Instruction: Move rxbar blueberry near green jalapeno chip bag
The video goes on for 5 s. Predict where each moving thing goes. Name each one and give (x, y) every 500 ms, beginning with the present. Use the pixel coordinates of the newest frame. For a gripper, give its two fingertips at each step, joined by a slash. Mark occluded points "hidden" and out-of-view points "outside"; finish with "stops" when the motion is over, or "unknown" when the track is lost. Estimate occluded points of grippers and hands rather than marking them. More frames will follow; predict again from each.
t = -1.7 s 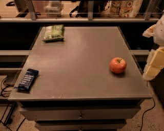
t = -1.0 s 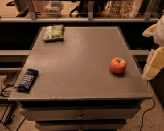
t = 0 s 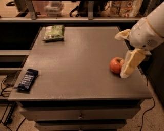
robot gripper with yellow fingers: (123, 76)/(115, 38) (117, 76)/(110, 38) (112, 77)/(106, 39) (97, 76)/(93, 40) (82, 77)/(80, 42) (70, 78)/(69, 45) (62, 80)/(64, 46) (55, 84)/(60, 49) (48, 88)/(57, 52) (43, 89)/(53, 54) (37, 91)/(50, 56)

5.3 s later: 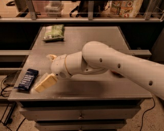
dark blue rxbar blueberry bar: (27, 80) (27, 80) (27, 80) (27, 80) (27, 80) (27, 80) (29, 79) (36, 71) (45, 61) (52, 55) (52, 54)
robot gripper with yellow fingers: (32, 92)/(47, 56) (28, 94)/(43, 59) (24, 96)/(39, 61) (20, 98)/(36, 63) (18, 96)/(30, 67) (19, 90)/(28, 70) (22, 85)/(29, 69) (29, 77)/(36, 62) (38, 67)/(46, 53) (45, 60)/(52, 47) (45, 59)/(53, 47)

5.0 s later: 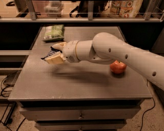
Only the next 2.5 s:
dark blue rxbar blueberry bar: (52, 54) (58, 50) (64, 46) (67, 42) (69, 40) (70, 39)
robot gripper with yellow fingers: (45, 59)/(53, 47) (51, 54)/(58, 43) (58, 49)/(64, 39) (61, 45)/(68, 37) (62, 43)/(69, 35) (63, 42)/(70, 34)

